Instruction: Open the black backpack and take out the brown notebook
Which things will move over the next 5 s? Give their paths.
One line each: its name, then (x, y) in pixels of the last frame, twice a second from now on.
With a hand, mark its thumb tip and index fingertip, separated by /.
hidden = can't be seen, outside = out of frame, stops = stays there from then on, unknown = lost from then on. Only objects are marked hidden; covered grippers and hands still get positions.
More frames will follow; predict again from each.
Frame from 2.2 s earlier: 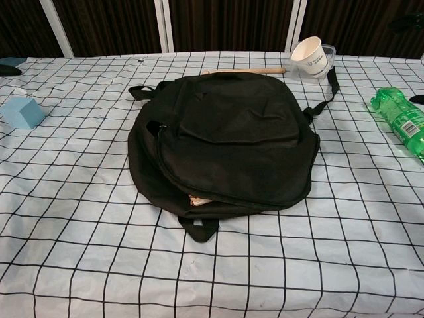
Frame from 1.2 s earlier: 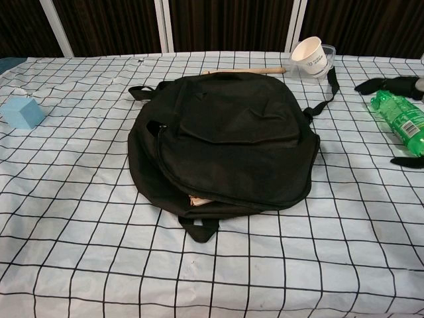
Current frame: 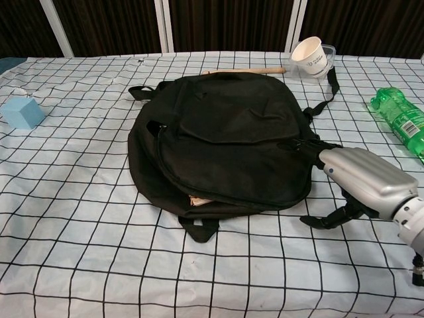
black backpack: (223, 146) (223, 146) (223, 145) (223, 145) (223, 144) (226, 138) (233, 127) (238, 121) (241, 121) (247, 119) (251, 118)
brown spiral notebook: (217, 162) (217, 162) (217, 162) (217, 162) (217, 162) (217, 162) (220, 161) (224, 160) (226, 160) (232, 159) (240, 158)
left robot hand: outside outside outside outside outside outside (28, 110)/(60, 43) (96, 148)/(131, 87) (145, 173)/(176, 117) (169, 193)/(208, 148) (185, 190)/(221, 145)
right robot hand: (300, 219)/(278, 145) (290, 208)/(273, 135) (283, 186)/(271, 119) (282, 159)/(269, 107) (292, 131)/(277, 93) (301, 101)/(286, 69) (310, 67)/(301, 42) (316, 55)/(311, 33) (321, 59)/(315, 36) (330, 56)/(324, 34) (332, 56)/(326, 33)

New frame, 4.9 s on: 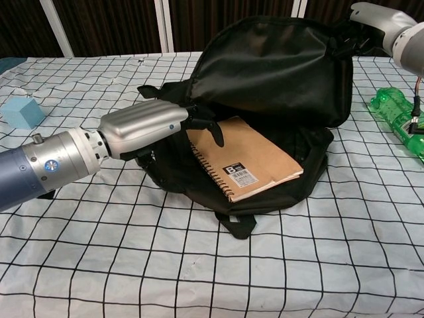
brown spiral notebook: (240, 158) (239, 158) (239, 158) (239, 158) (239, 158) (239, 158) (240, 158) (240, 158) (240, 157) (239, 150) (238, 144)
left robot hand: (185, 190)/(222, 146) (182, 187)/(219, 142) (190, 187)/(226, 144) (202, 191)/(235, 152) (210, 193)/(240, 159) (216, 190)/(246, 162) (217, 189)/(243, 163) (218, 188)/(240, 164) (218, 184)/(239, 164) (217, 173)/(230, 160) (216, 158)/(224, 148)
right robot hand: (333, 55)/(327, 32) (328, 62)/(323, 37) (328, 64)/(323, 41) (330, 66)/(324, 43) (331, 68)/(326, 45) (336, 66)/(331, 44) (337, 68)/(332, 46) (337, 70)/(333, 48) (341, 70)/(336, 48) stops

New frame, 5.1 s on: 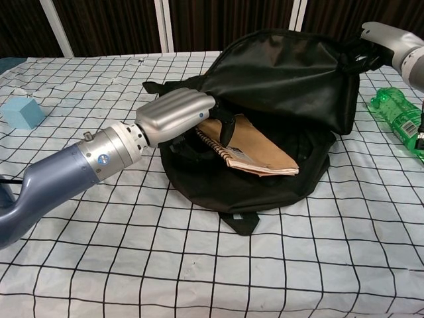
black backpack: (258, 123) (258, 123) (257, 129) (253, 138) (252, 143) stops
brown spiral notebook: (237, 142) (238, 127) (236, 74) (189, 8) (140, 0) (162, 2) (210, 31) (205, 86) (187, 127) (169, 164) (169, 164)
left robot hand: (215, 155)/(223, 146) (216, 127)/(220, 115) (217, 105)/(219, 85) outside outside outside (193, 10)/(199, 0) (175, 66)/(178, 50) (100, 88)/(120, 46) (13, 99)/(54, 26) outside
right robot hand: (344, 70)/(339, 48) (346, 72)/(341, 50) (343, 82)/(336, 58) (336, 106)/(324, 79) (353, 149)/(325, 120) (391, 139)/(358, 107) (417, 115)/(387, 82) (415, 115)/(386, 81) outside outside outside

